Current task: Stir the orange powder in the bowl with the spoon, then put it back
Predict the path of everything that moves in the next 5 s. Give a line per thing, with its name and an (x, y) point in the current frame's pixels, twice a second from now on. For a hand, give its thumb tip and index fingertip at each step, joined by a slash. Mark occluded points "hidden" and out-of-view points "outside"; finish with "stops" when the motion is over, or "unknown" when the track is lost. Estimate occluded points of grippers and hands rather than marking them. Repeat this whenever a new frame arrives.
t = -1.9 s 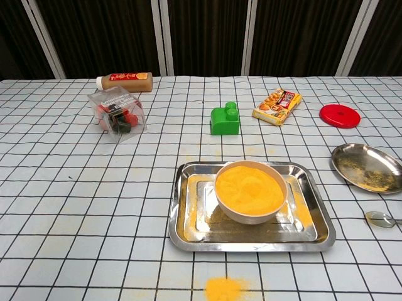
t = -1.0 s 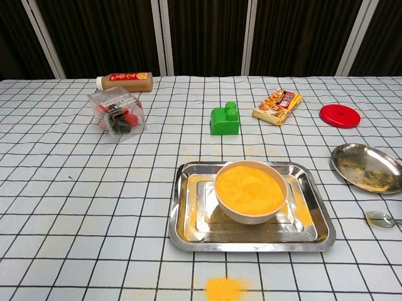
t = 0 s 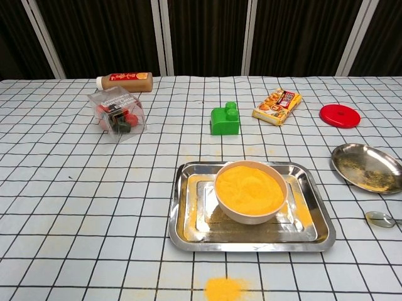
clear plastic spoon: (394, 221) (396, 220) (398, 219) (396, 217) (393, 200) (377, 172) (316, 169) (285, 177) (273, 181) (271, 182) (269, 191)
five-fingered robot hand: outside outside outside outside outside (399, 176)/(400, 167) (343, 177)/(344, 168) (313, 182)/(314, 174) (301, 186)/(302, 178) (299, 187)/(300, 179) (295, 191)/(290, 174)

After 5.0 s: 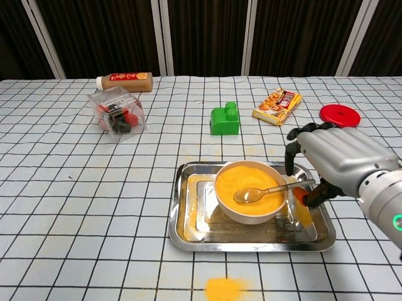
clear plastic spoon: (269, 191) (269, 191) (271, 194) (272, 195) (272, 195) (272, 195) (272, 195) (272, 195) (274, 197) (274, 199) (270, 196)
five-fingered robot hand: (295, 191)/(290, 174) (303, 183)/(295, 179) (307, 190)/(299, 186) (309, 195)/(300, 190) (306, 195)/(295, 184) (301, 197)/(288, 179) (299, 203)/(287, 183) (296, 201)/(288, 187) (294, 204)/(288, 193) (293, 204)/(289, 196) (289, 199)/(285, 191)

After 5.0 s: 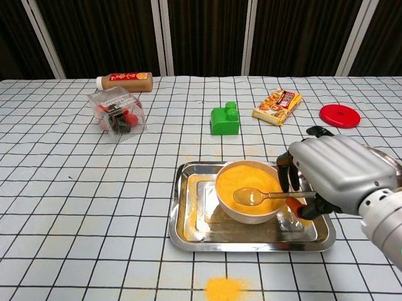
clear plastic spoon: (270, 196) (270, 179) (273, 179) (273, 176) (273, 164) (273, 163) (280, 174) (275, 166) (282, 178) (275, 199) (256, 176)
five-fingered robot hand: (289, 199)/(285, 191) (286, 186)/(285, 175) (285, 184)/(284, 174) (283, 179)/(281, 169) (283, 169)/(285, 163) (283, 169)/(286, 162) (291, 179)/(293, 173) (285, 170)/(286, 165) (292, 184)/(294, 177) (285, 207)/(290, 201) (268, 177)/(271, 170)

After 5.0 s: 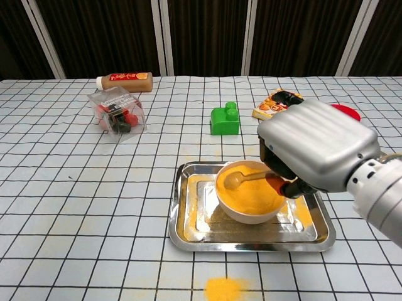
clear plastic spoon: (256, 176) (264, 158) (272, 171) (274, 185) (287, 188) (288, 180) (263, 185) (260, 175) (259, 180) (260, 180) (264, 185)
five-fingered robot hand: (268, 177)/(271, 170) (284, 162)/(286, 156) (291, 174)/(292, 168) (292, 189)/(295, 183) (305, 191)/(306, 186) (308, 183)/(310, 177) (284, 188)/(288, 182) (280, 176)/(284, 171) (280, 180)/(283, 173) (281, 180)/(284, 173) (285, 185)/(287, 178)

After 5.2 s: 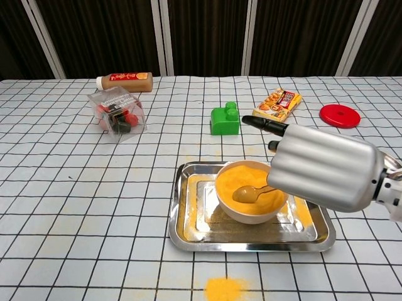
clear plastic spoon: (266, 189) (276, 173) (274, 176) (278, 183) (283, 178) (284, 170) (290, 165) (291, 170) (280, 170) (290, 163) (294, 172)
five-fingered robot hand: (287, 189)/(290, 182) (296, 174)/(298, 166) (295, 177)/(296, 170) (299, 183)/(301, 176) (304, 178)/(306, 171) (306, 170)/(308, 163) (312, 166)/(314, 159) (312, 170)/(314, 164) (302, 172)/(304, 165) (311, 164)/(313, 157) (315, 173)/(317, 166)

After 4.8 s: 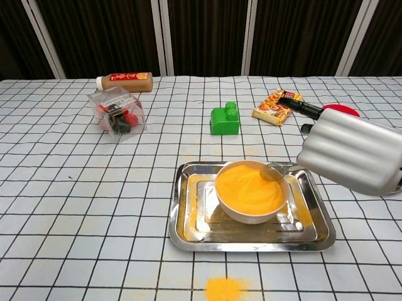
clear plastic spoon: (295, 168) (293, 177) (281, 184) (281, 180) (284, 188) (287, 180) (294, 175) (317, 154) (378, 120) (394, 149) (397, 157)
five-fingered robot hand: (316, 169)/(318, 162) (314, 179)/(316, 172) (303, 186)/(305, 179) (304, 182)/(306, 175) (307, 190)/(308, 183) (310, 181)/(312, 175) (317, 177)/(320, 170) (341, 157)/(343, 151) (400, 117)/(400, 111) outside outside

